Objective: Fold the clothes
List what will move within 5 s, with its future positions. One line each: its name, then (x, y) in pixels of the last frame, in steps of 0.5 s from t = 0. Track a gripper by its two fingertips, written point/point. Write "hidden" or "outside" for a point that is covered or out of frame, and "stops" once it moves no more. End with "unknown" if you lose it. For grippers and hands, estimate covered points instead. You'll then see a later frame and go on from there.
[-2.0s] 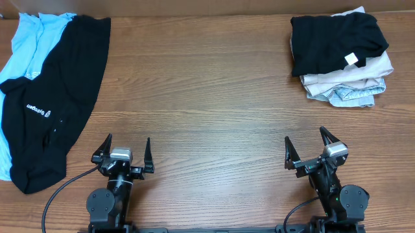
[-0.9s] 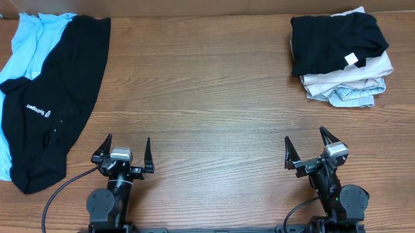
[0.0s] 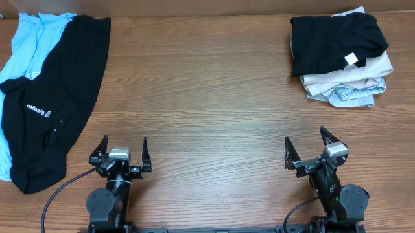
black T-shirt: (55, 102) (55, 102) (55, 102) (55, 102) (55, 102) (55, 102) (55, 102) (55, 102) (64, 99) (73, 97) (82, 95)
light blue T-shirt: (31, 87) (31, 87) (31, 87) (31, 87) (31, 87) (31, 87) (31, 87) (31, 87) (36, 84) (41, 81) (47, 78)
robot's left gripper: (108, 136)/(144, 138) (110, 134)/(146, 137) (108, 130)/(146, 134) (103, 102)/(143, 108) (112, 65)/(149, 70) (115, 74)/(148, 75) (72, 93)/(99, 89) (74, 108)/(96, 107) (80, 112)/(97, 110) (97, 111)/(97, 111) (98, 61)/(98, 61)
robot's right gripper: (286, 138)/(320, 128) (286, 138)/(320, 128) (290, 136)/(324, 126) (307, 140)/(347, 129) (299, 112)/(333, 110) (272, 90)/(294, 95) (257, 93)/(277, 97) (250, 97)/(271, 99) (250, 97)/(270, 99) stops

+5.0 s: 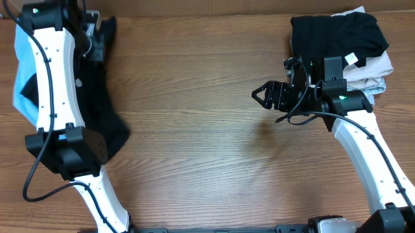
black T-shirt: (82, 95) (112, 70) (181, 52) (231, 70) (232, 77) stops
light blue T-shirt: (47, 78) (64, 80) (71, 80) (71, 80) (71, 80) (69, 80) (60, 82) (54, 87) (52, 94) stops
robot's left gripper: (98, 61)/(98, 61) (99, 25)/(99, 25) outside (187, 19)/(214, 32) (135, 72)/(165, 72) (122, 103)/(147, 98) (90, 128)/(118, 117) (64, 141)/(91, 126) (96, 67)/(125, 63) (210, 56)/(233, 74) (247, 89)/(262, 110)
robot's right gripper: (253, 96)/(270, 99) (254, 98)/(270, 101) (254, 97)/(270, 100) (254, 97)/(271, 100) (256, 99)/(274, 102) (256, 99)/(274, 103) (257, 101)/(276, 104) (257, 96)/(275, 99) (256, 94)/(277, 98) (298, 91)/(317, 103) (310, 96)/(328, 110)

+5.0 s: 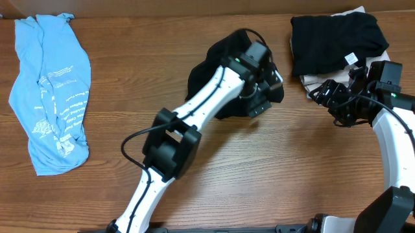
black T-shirt: (232, 77) (232, 77) (232, 77) (232, 77) (232, 77) (231, 72) (216, 61) (202, 61) (190, 61) stops
robot's left gripper: (247, 89)/(262, 110) (242, 98)/(251, 116) (243, 104)/(249, 114) (243, 102)/(251, 115) (236, 108)/(236, 108) (203, 41)/(203, 41) (183, 1)/(183, 1) outside outside outside outside
robot's right gripper: (310, 96)/(328, 110) (309, 98)/(328, 112) (309, 99)/(327, 113) (309, 99)/(328, 114) (309, 100)/(328, 114) (299, 97)/(317, 108) (251, 85)/(269, 88) (238, 92)/(260, 91) (221, 94)/(243, 91) (193, 90)/(215, 83) (197, 80)/(220, 76)

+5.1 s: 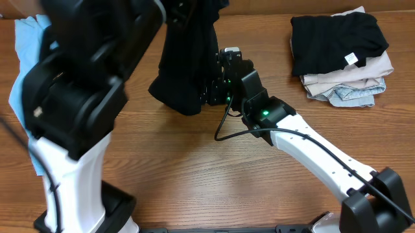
black T-shirt: (189, 58) (190, 70) (182, 79) (165, 75) (180, 65) (191, 58) (172, 65) (165, 65) (169, 62) (163, 68) (171, 69)
robot's right gripper: (197, 81)/(219, 78) (212, 95)/(221, 95) (269, 82)/(273, 82) (299, 84)/(309, 84) (242, 86)/(258, 87) (217, 81)/(232, 82) (192, 106)/(210, 103) (197, 105)/(216, 103) (195, 94)/(214, 90) (187, 94)/(203, 90) (220, 90)/(220, 90)

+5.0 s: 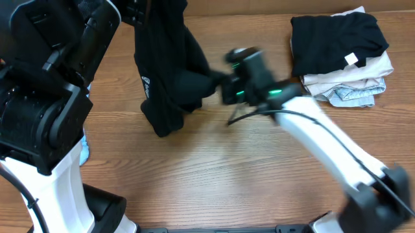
black T-shirt: (172, 69) (211, 76) (211, 116) (212, 143) (210, 122) (207, 102) stops
robot's left gripper: outside (94, 5)/(94, 5) (33, 70)/(34, 70) (74, 41)/(75, 41) (113, 16)/(113, 16) (134, 12)/(159, 11) (117, 12)/(148, 6) (65, 5)/outside (80, 47)/(125, 39) (136, 115)/(163, 113) (169, 151)/(192, 158)
robot's right gripper: (227, 86)/(227, 86) (333, 82)/(333, 82) (392, 141)/(393, 141) (345, 98)/(345, 98) (288, 68)/(288, 68) (268, 27)/(280, 31) (270, 48)/(297, 56) (304, 81)/(341, 88) (307, 120)/(341, 134) (288, 125)/(317, 141) (282, 124)/(312, 141)

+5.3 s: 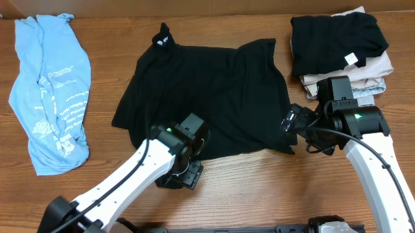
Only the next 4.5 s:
black T-shirt: (206, 104) (206, 104) (206, 104) (206, 104) (206, 96) (208, 93) (209, 93) (212, 95) (211, 97) (209, 98)
robot's left gripper: (170, 173)/(191, 181) (172, 180)/(189, 187) (166, 182)/(182, 190) (168, 179)/(168, 179) (160, 127)/(160, 127) (141, 110)/(141, 110) (150, 109)/(150, 109) (149, 109)/(150, 109) (152, 116)/(153, 116) (164, 127)/(169, 128)
robot's right gripper: (282, 124)/(312, 141) (282, 125)/(312, 140) (283, 124)/(312, 140) (284, 125)/(310, 138) (279, 131)/(303, 144) (272, 144)/(294, 156) (254, 150)/(274, 159) (274, 163)/(274, 163) (293, 133)/(293, 133) (302, 127)/(302, 127)

